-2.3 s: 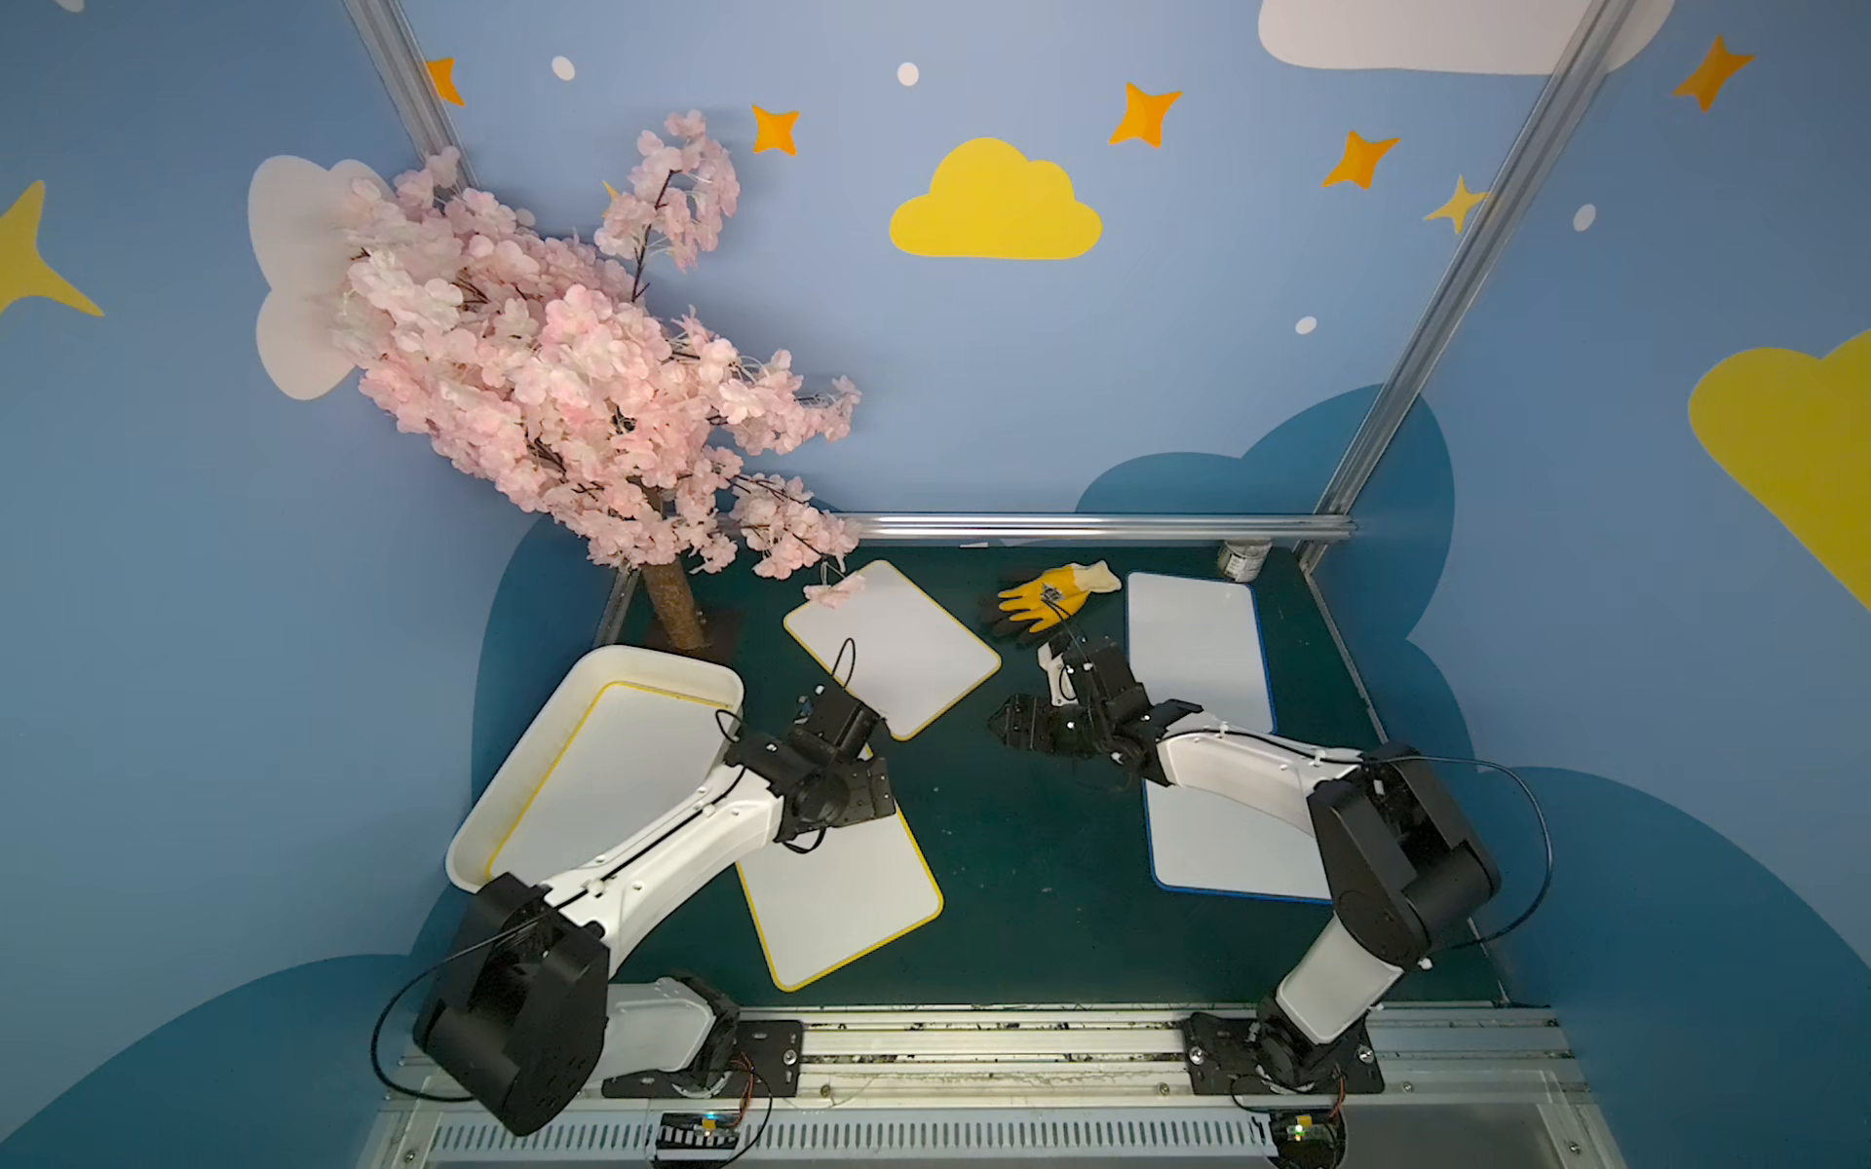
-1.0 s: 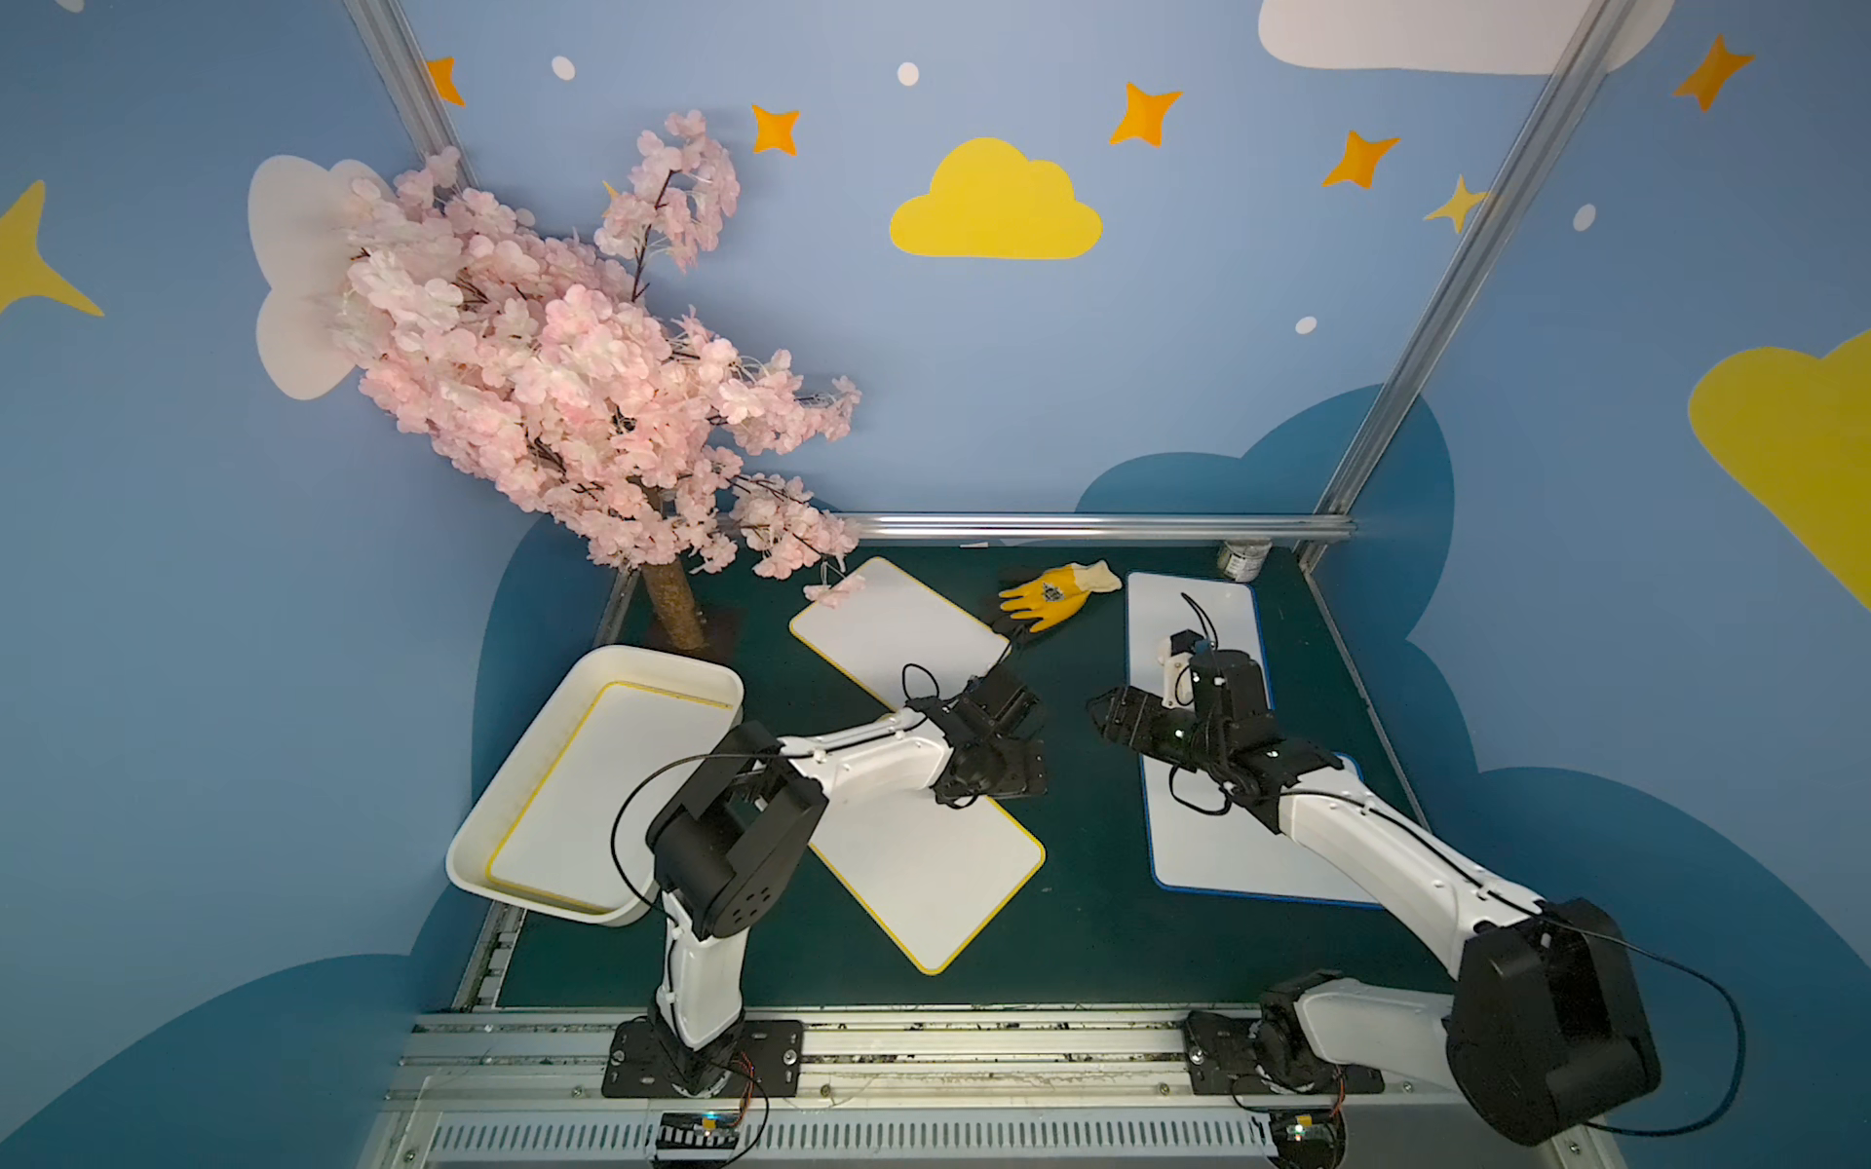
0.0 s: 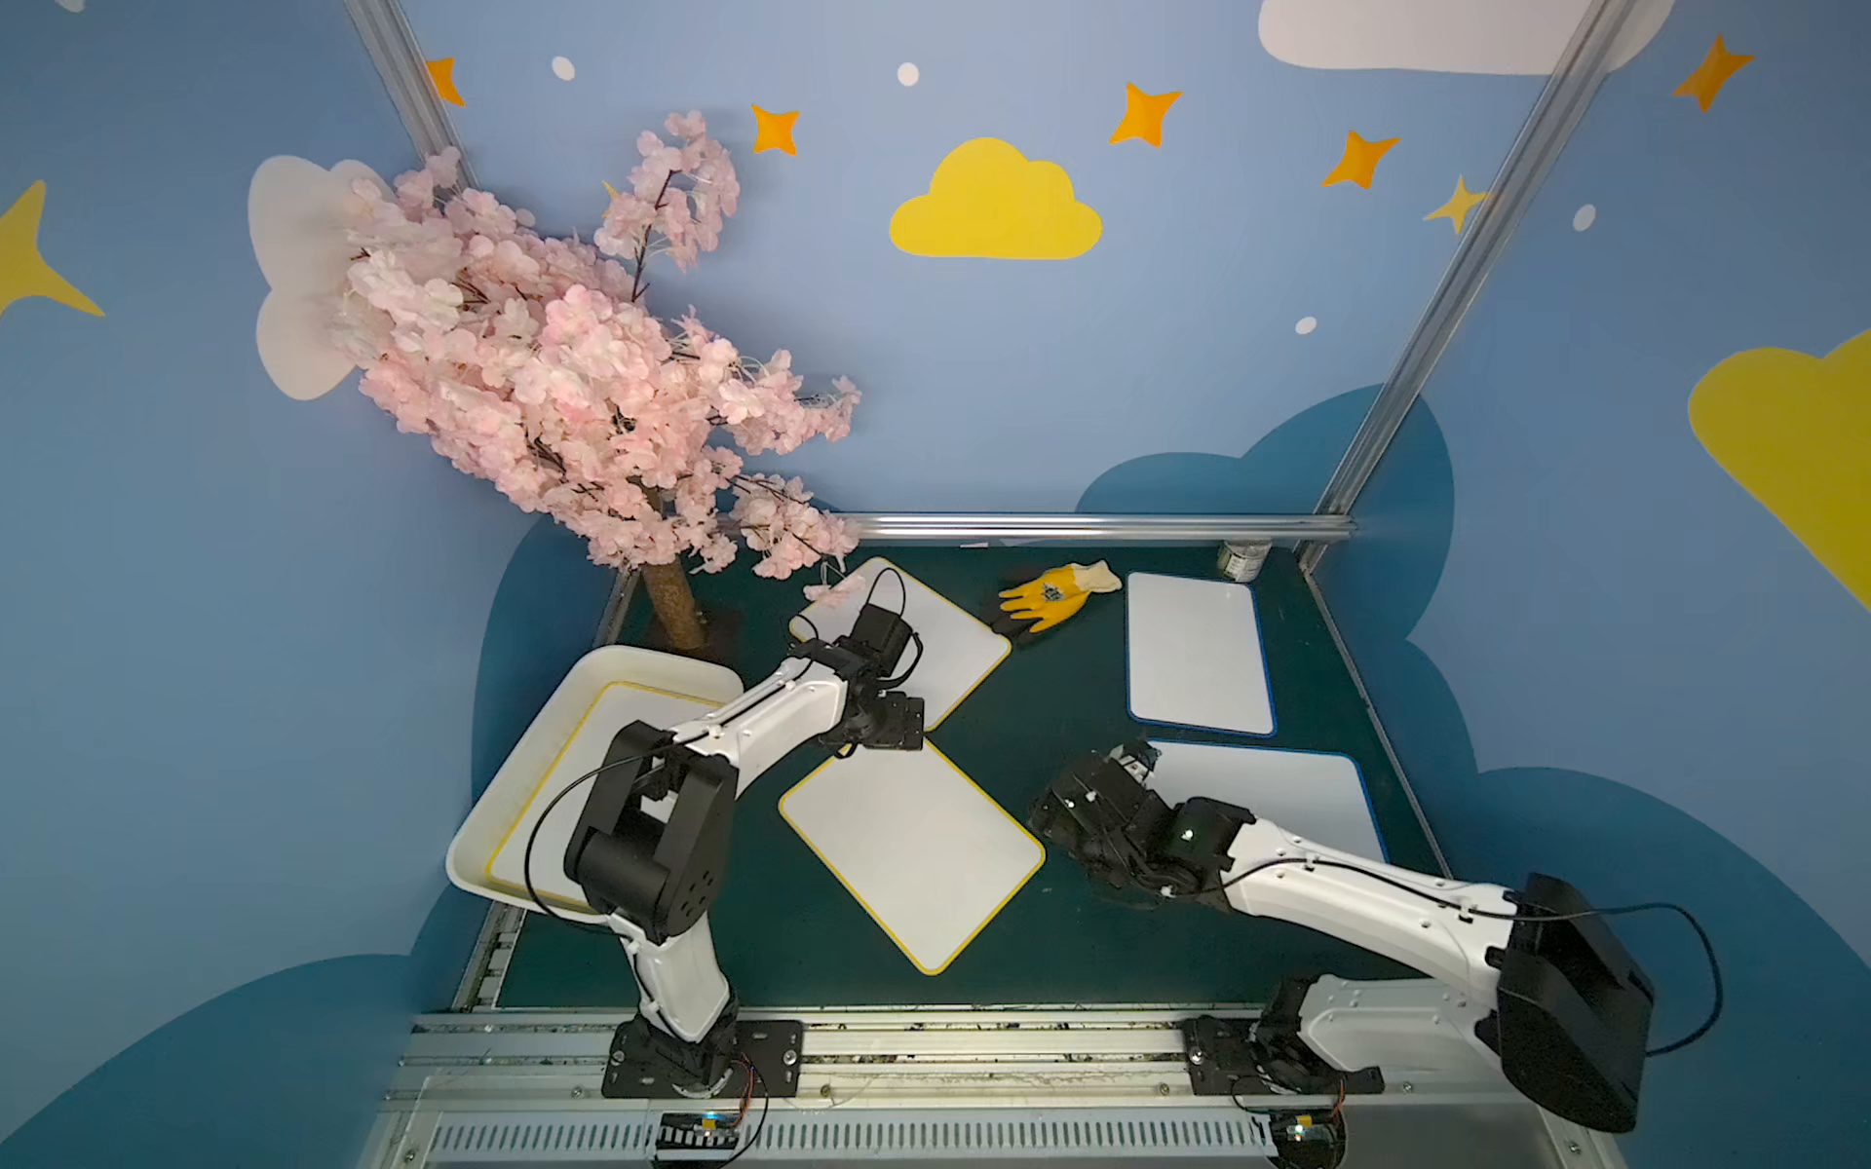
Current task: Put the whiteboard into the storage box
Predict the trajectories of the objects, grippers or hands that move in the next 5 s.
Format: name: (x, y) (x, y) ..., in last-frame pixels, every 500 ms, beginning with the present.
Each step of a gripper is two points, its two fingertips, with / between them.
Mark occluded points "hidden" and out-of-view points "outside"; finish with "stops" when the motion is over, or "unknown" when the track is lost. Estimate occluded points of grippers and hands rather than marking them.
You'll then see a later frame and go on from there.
yellow-framed whiteboard: (912, 850) (912, 850) (912, 850) (901, 845) (905, 840) (920, 832) (938, 821) (955, 814) stops
robot's left gripper: (839, 734)/(908, 735) (826, 735)/(892, 736) (830, 738)/(895, 737) (832, 741)/(897, 735) (836, 745)/(900, 736) (836, 762)/(901, 750) (840, 775)/(905, 762) (845, 798)/(910, 784) stops
robot's right gripper: (1035, 801)/(1085, 839) (1023, 840)/(1070, 886) (1000, 838)/(1044, 885) (983, 818)/(1025, 864) (983, 816)/(1030, 857) (997, 805)/(1048, 841) (1007, 774)/(1059, 801) (1008, 745)/(1061, 763) (1012, 731)/(1068, 738) (1044, 780)/(1104, 790) (1015, 787)/(1074, 802)

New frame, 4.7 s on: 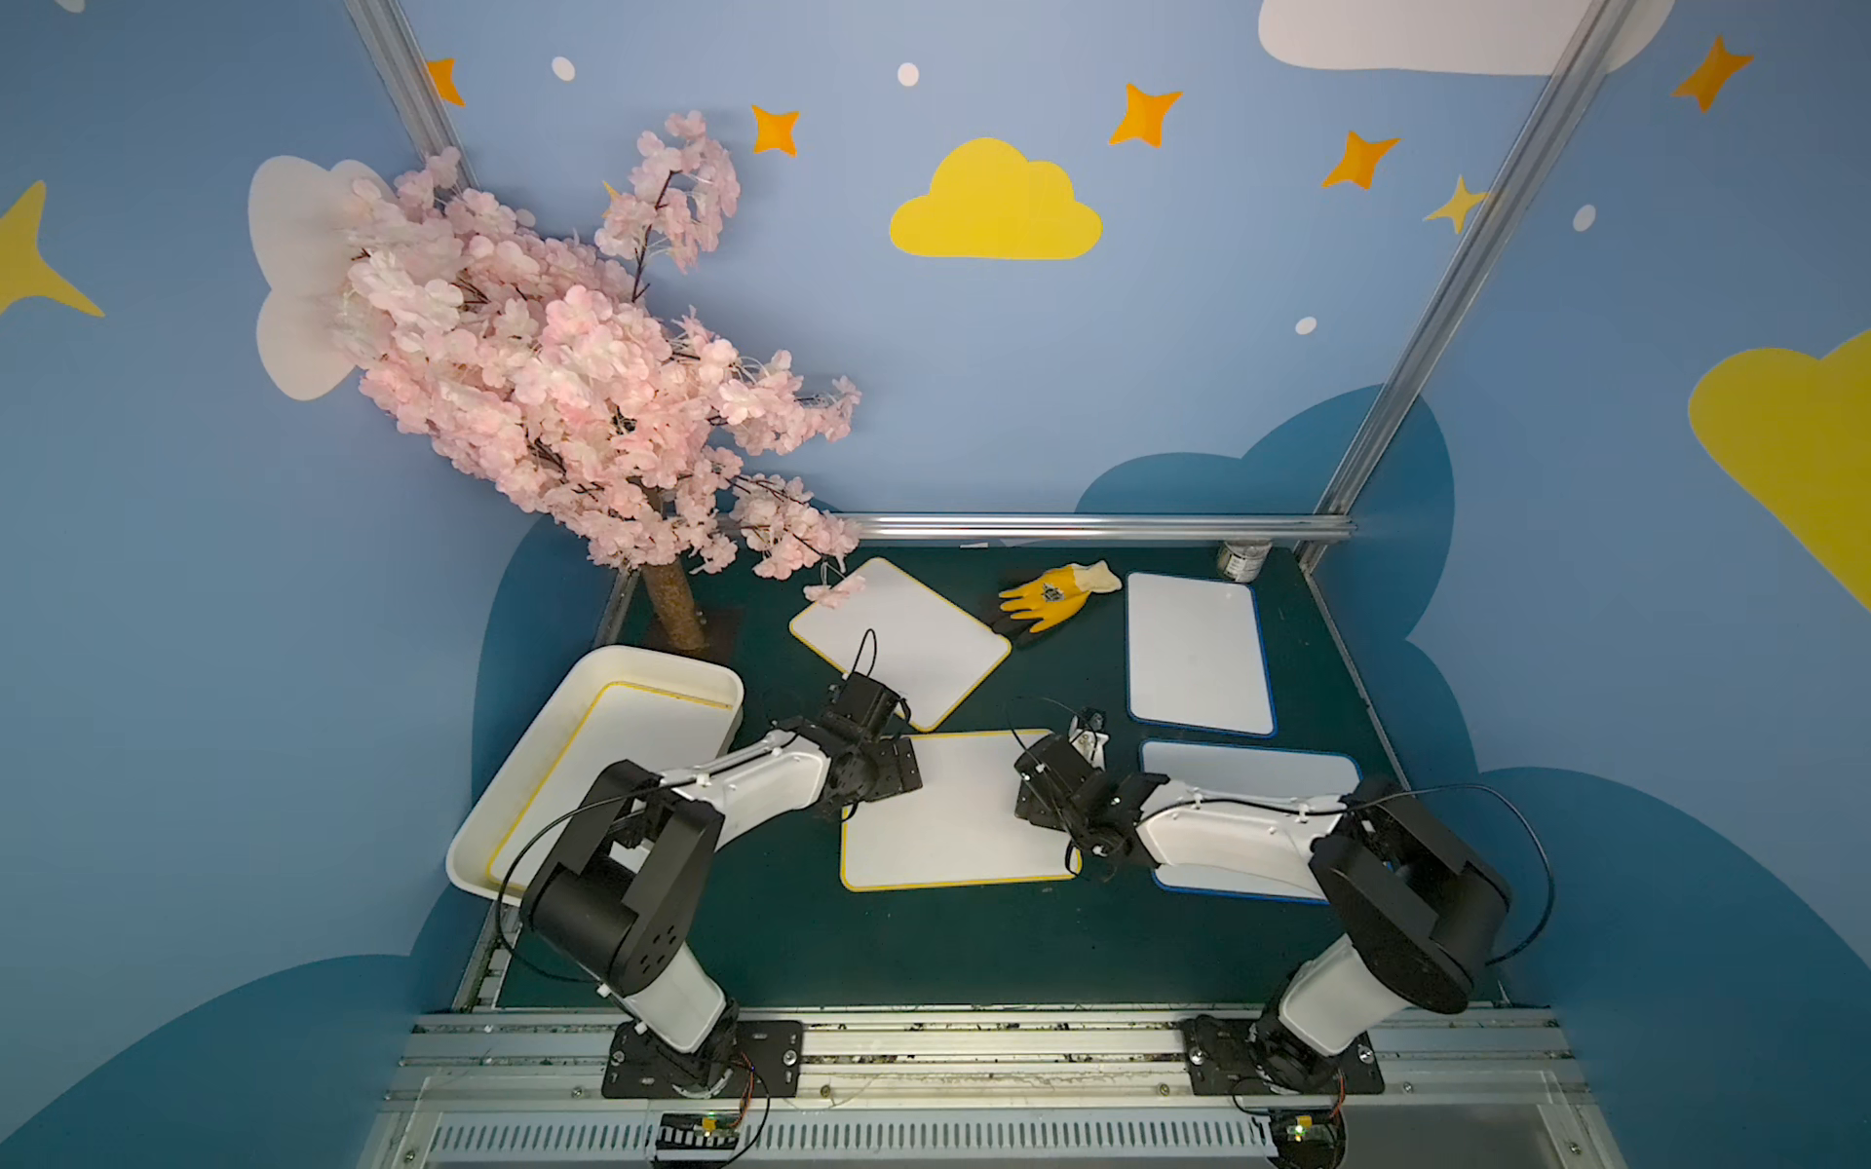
yellow-framed whiteboard: (959, 810) (959, 810) (959, 807) (959, 805) (959, 805) (958, 810) (956, 812) (960, 805) (971, 799) (988, 788) (1004, 778)
robot's left gripper: (846, 799)/(911, 780) (846, 799)/(913, 781) (847, 800)/(914, 781) (847, 799)/(914, 780) (847, 799)/(913, 780) (847, 798)/(912, 777) (847, 798)/(912, 776) (857, 798)/(920, 774) (859, 799)/(922, 773) (865, 801)/(928, 774) (816, 758)/(891, 743)
robot's right gripper: (1033, 781)/(1092, 795) (1007, 782)/(1066, 796) (1013, 771)/(1065, 796) (1026, 756)/(1065, 795) (1023, 750)/(1046, 795) (1023, 766)/(1046, 798) (1030, 771)/(1044, 789) (1036, 764)/(1044, 773) (1042, 759)/(1046, 764) (1048, 758)/(1050, 760) (1068, 732)/(1069, 733)

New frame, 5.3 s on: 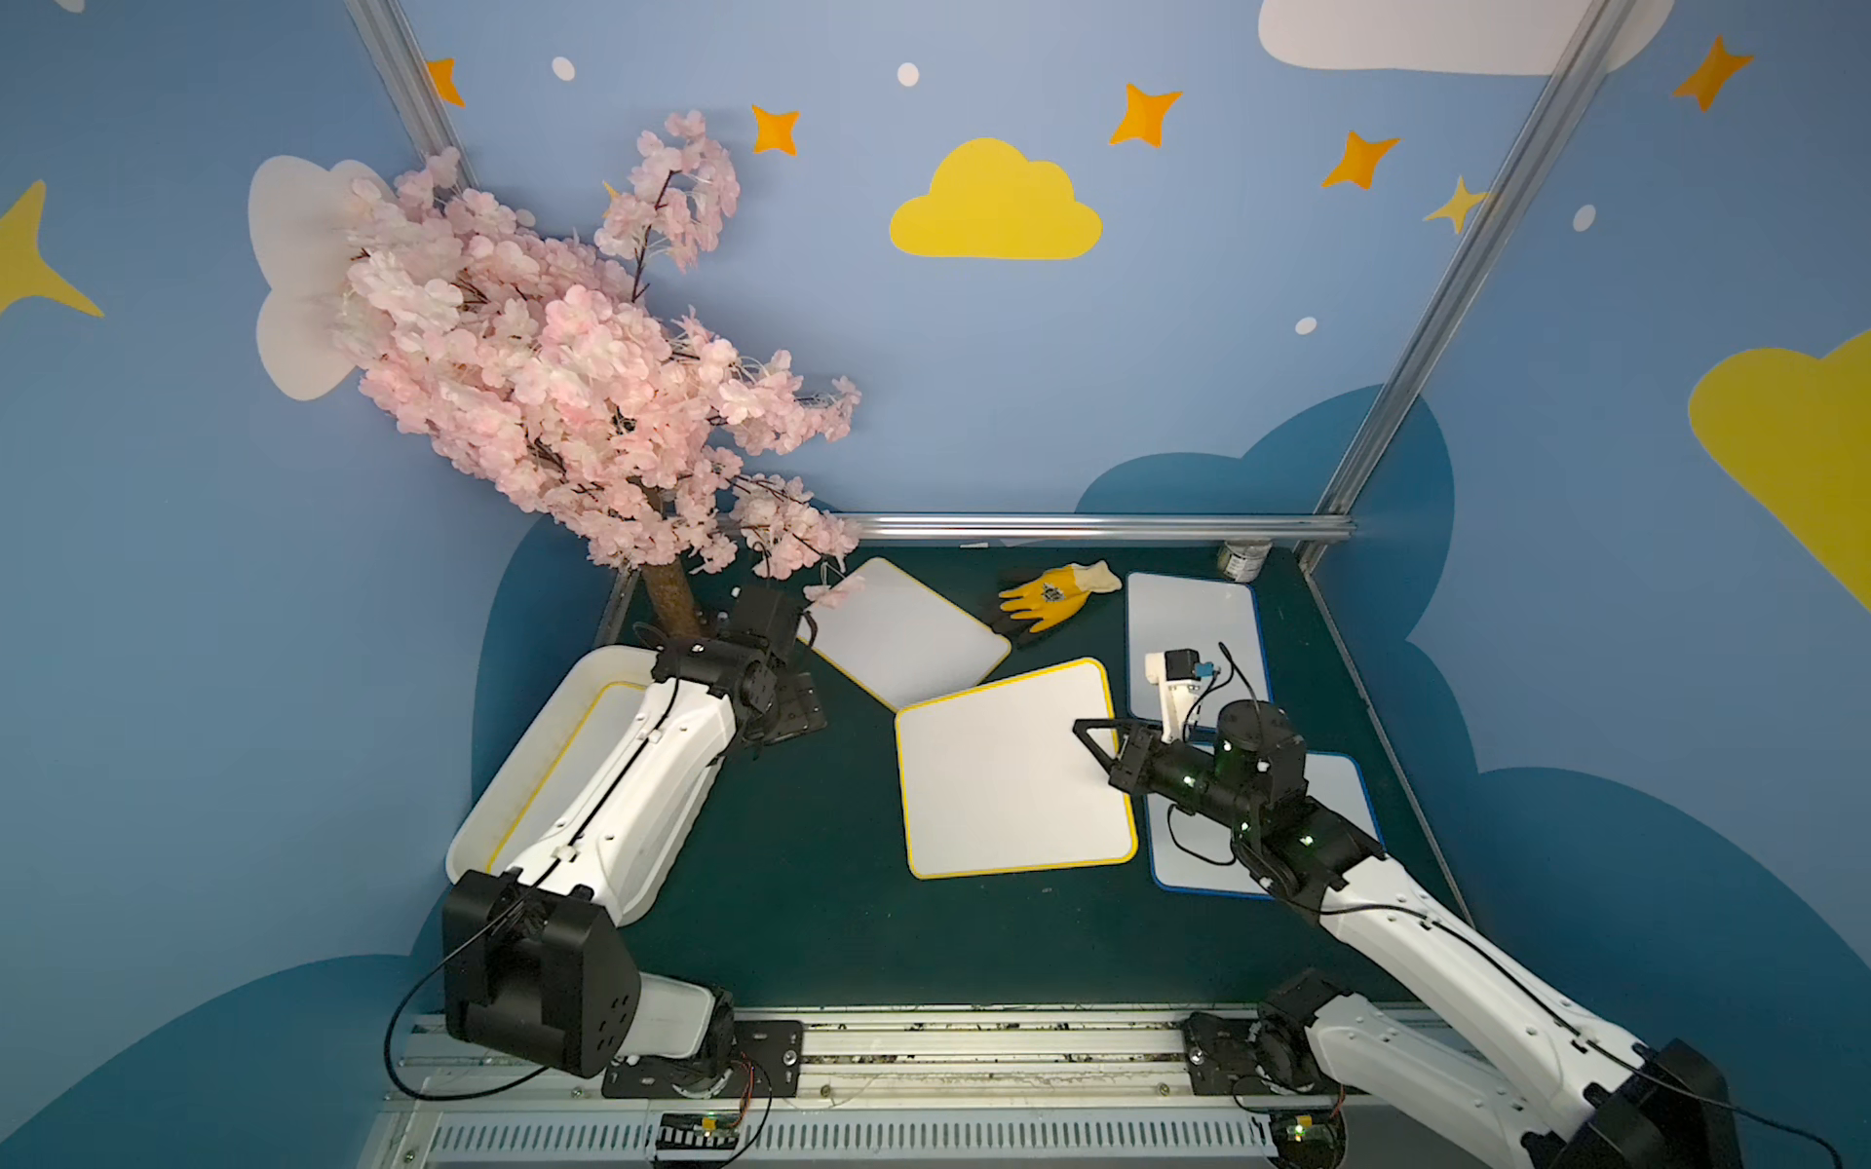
yellow-framed whiteboard: (1014, 772) (1021, 763) (1029, 756) (1046, 739) (1068, 715) (1031, 687) (972, 671) (947, 663) (923, 676) (867, 725) (851, 721)
white storage box: (599, 783) (599, 783) (621, 783) (671, 785) (733, 788) stops
robot's left gripper: (724, 742)/(802, 718) (692, 737)/(766, 714) (721, 754)/(790, 735) (831, 773)/(899, 769) (857, 752)/(927, 751) (831, 697)/(902, 697) (818, 677)/(889, 678) (818, 718)/(880, 688) (816, 708)/(881, 680) (804, 717)/(873, 696) (797, 709)/(862, 684)
robot's right gripper: (1077, 724)/(1078, 724) (1086, 718)/(1088, 718) (1096, 714)/(1097, 714) (1110, 712)/(1111, 712) (1147, 683)/(1148, 683) (1102, 632)/(1103, 632) (1026, 612)/(1027, 612) (1025, 622)/(1026, 623) (999, 608)/(1000, 609) (926, 655)/(927, 656) (894, 643)/(903, 651)

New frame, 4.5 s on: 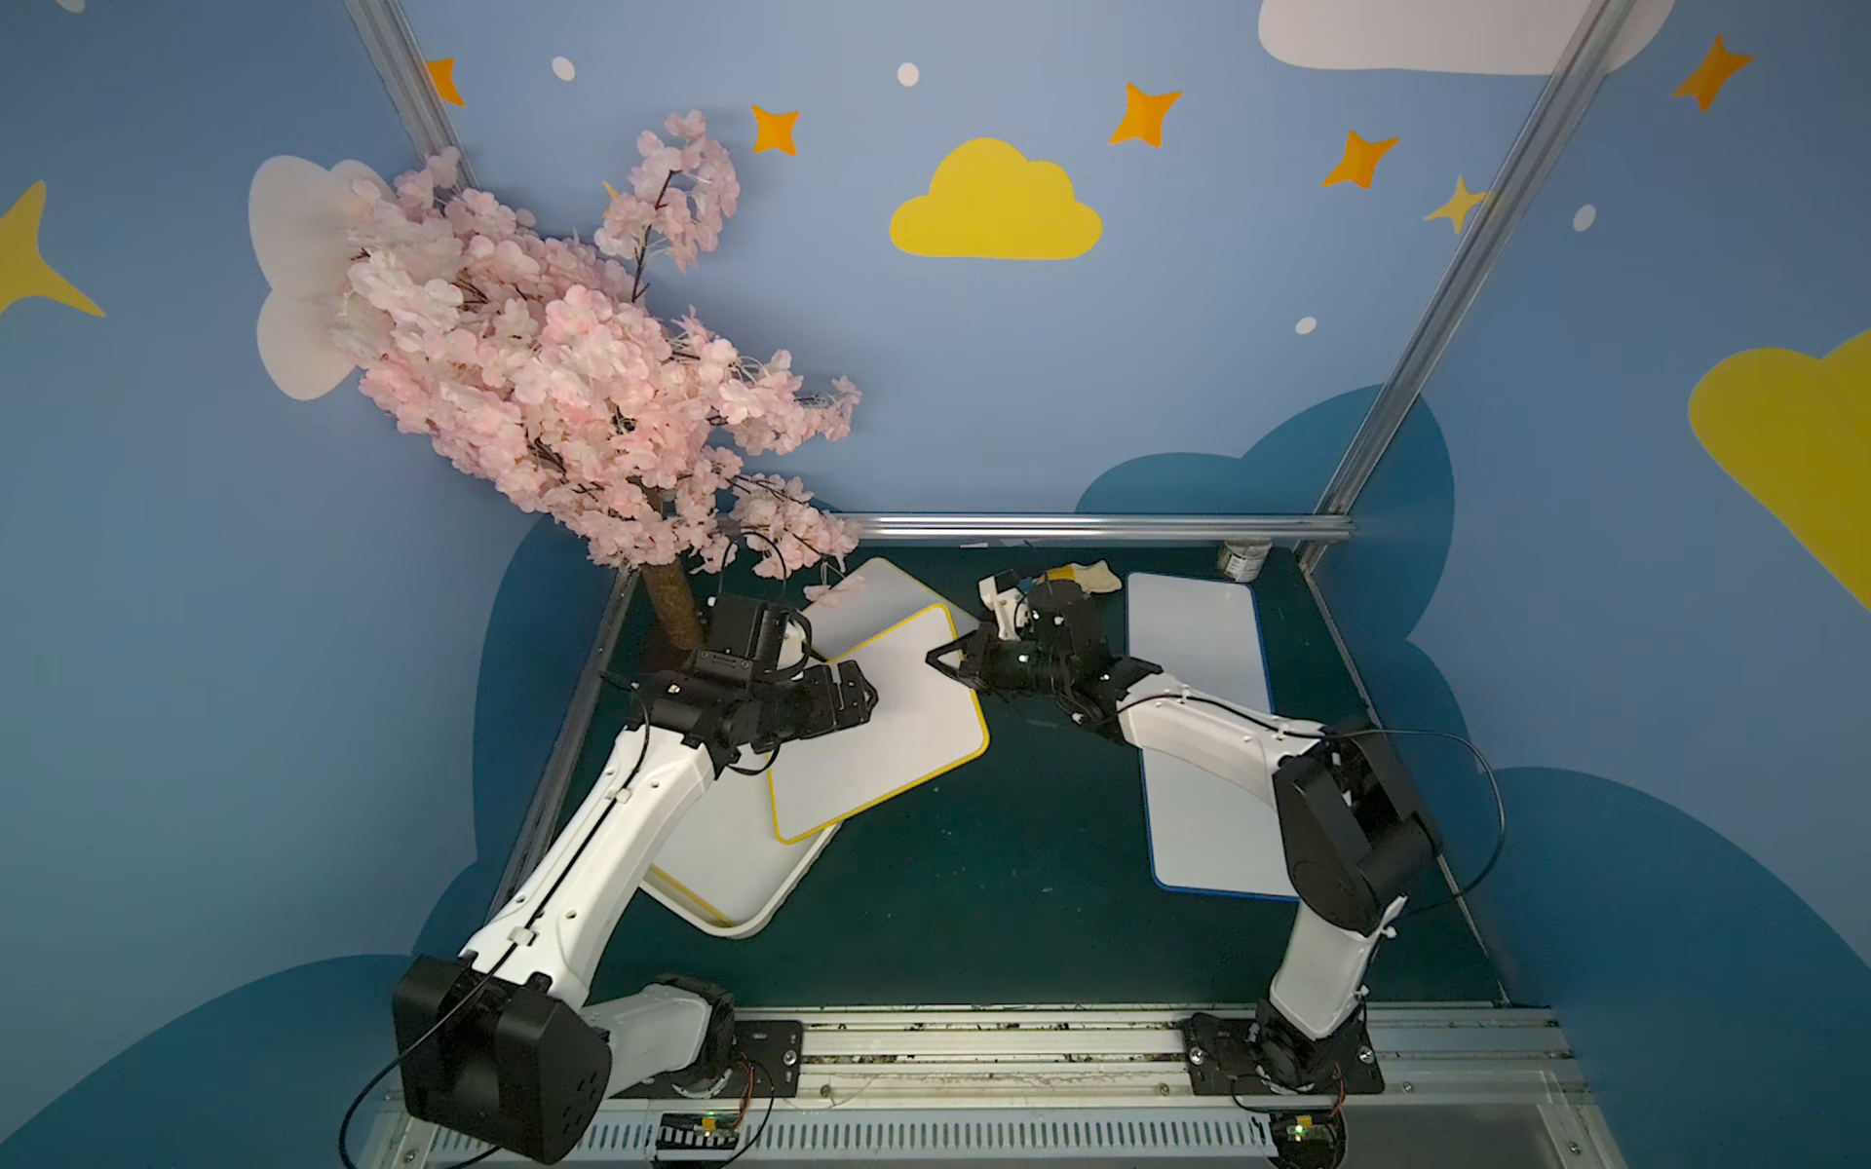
yellow-framed whiteboard: (868, 725) (852, 721) (845, 719) (839, 725) (822, 743) (807, 760) (807, 760) (794, 760) (775, 762) (754, 776) (751, 796)
robot's left gripper: (805, 717)/(873, 696) (797, 709)/(862, 684) (795, 716)/(858, 690) (787, 713)/(849, 685) (783, 715)/(844, 686) (786, 723)/(847, 694) (788, 724)/(848, 695) (788, 725)/(848, 696) (772, 734)/(836, 707) (755, 733)/(818, 702) (749, 732)/(811, 699)
robot's right gripper: (929, 654)/(931, 655) (895, 644)/(903, 651) (892, 610)/(905, 629) (895, 593)/(904, 613) (878, 571)/(887, 592) (951, 605)/(966, 626) (950, 696)/(969, 718) (896, 730)/(910, 745) (868, 710)/(871, 713) (853, 721)/(855, 723) (848, 741)/(863, 755)

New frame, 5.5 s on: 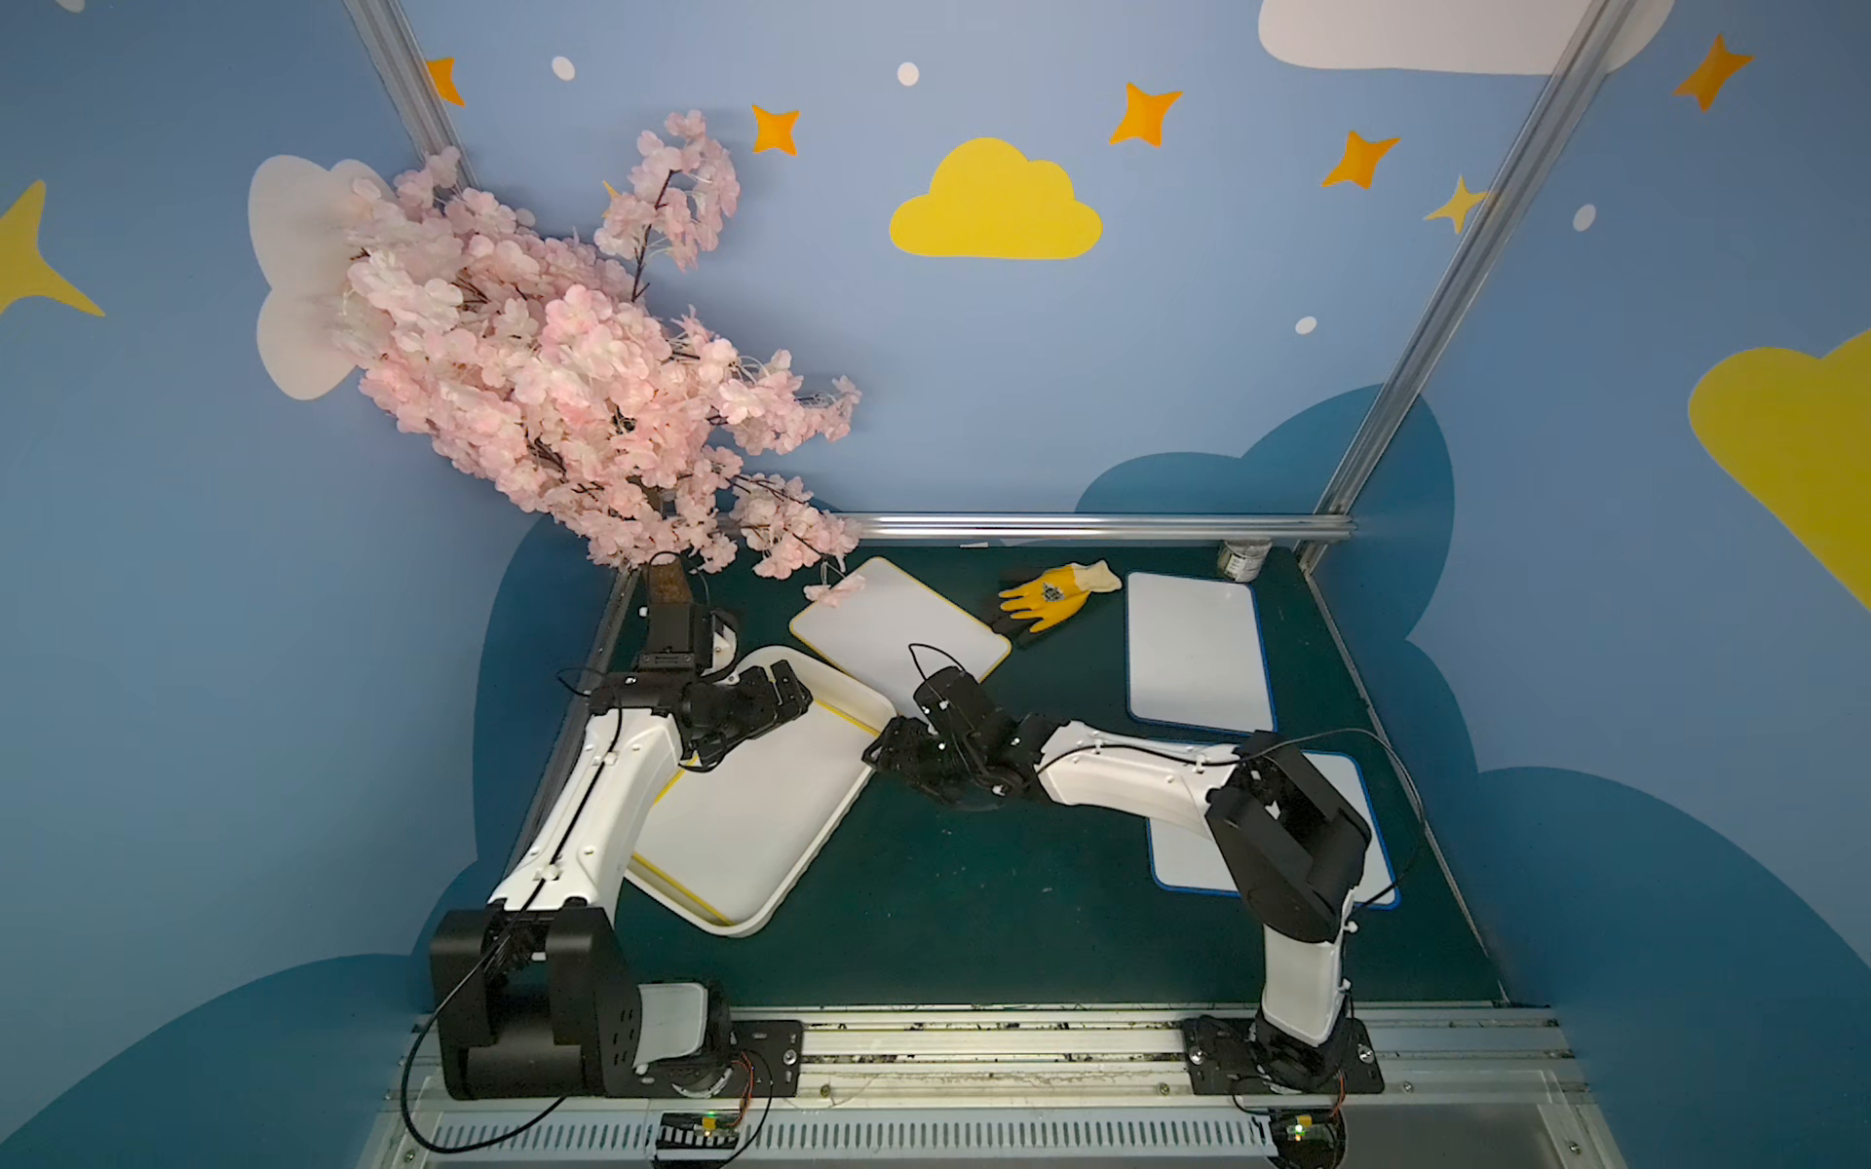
blue-framed whiteboard: (1263, 821) (1263, 821) (1263, 821) (1263, 821) (1263, 821) (1263, 821) (1263, 821) (1260, 820) (1242, 816) (1207, 810) (1143, 810)
robot's left gripper: (746, 732)/(808, 698) (744, 732)/(806, 697) (731, 731)/(792, 694) (731, 732)/(792, 694) (802, 724)/(873, 712) (1016, 728)/(1089, 743) (1096, 771)/(1169, 783) (1105, 776)/(1178, 783) (1075, 788)/(1146, 794) (1022, 775)/(1092, 774) (990, 783)/(1058, 779)
robot's right gripper: (866, 753)/(905, 775) (876, 727)/(911, 738) (864, 736)/(876, 738) (872, 743)/(915, 745) (1034, 673)/(1078, 688) (1264, 695)/(1312, 742) (1353, 770)/(1392, 830) (1353, 783)/(1387, 843) (1325, 765)/(1356, 822) (1281, 750)/(1317, 802) (1200, 741)/(1245, 783)

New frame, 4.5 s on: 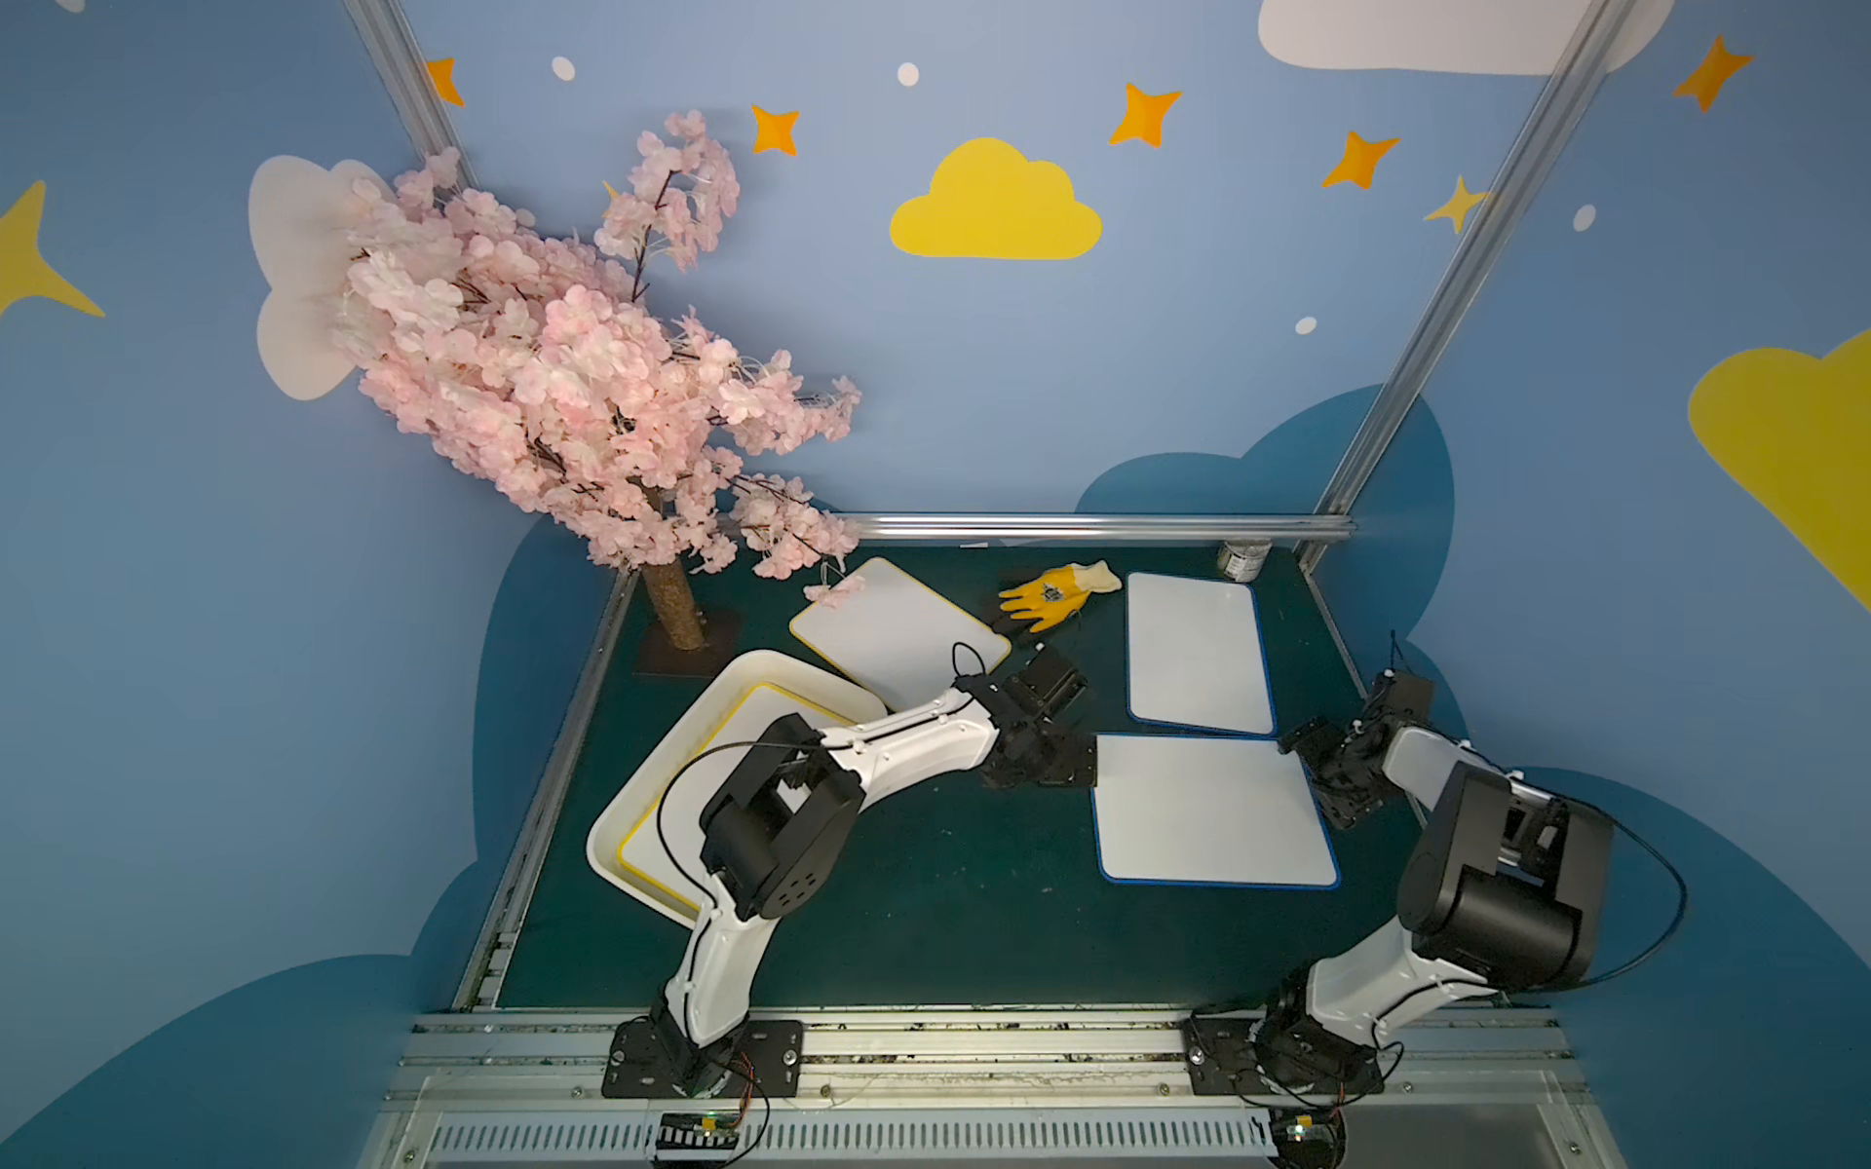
blue-framed whiteboard: (1207, 810) (1143, 810) (1079, 815) (1079, 815) (1079, 815) (1079, 815) (1079, 815) (1079, 815) (1073, 815) (1058, 815) (1032, 813)
robot's left gripper: (1022, 775)/(1092, 774) (990, 783)/(1058, 779) (969, 778)/(1037, 774) (994, 716)/(1059, 732) (1017, 727)/(1072, 745) (1020, 717)/(1074, 736) (1020, 715)/(1074, 733) (1021, 715)/(1075, 733) (1016, 721)/(1069, 740) (982, 749)/(1039, 764) (957, 778)/(1019, 790)
robot's right gripper: (1281, 750)/(1317, 802) (1200, 741)/(1245, 783) (1139, 755)/(1187, 790) (1166, 740)/(1213, 782) (1152, 797)/(1189, 853) (1107, 828)/(1144, 885) (1092, 833)/(1130, 891) (1089, 844)/(1129, 902) (1084, 836)/(1120, 895) (1083, 826)/(1122, 880) (1067, 801)/(1114, 845)

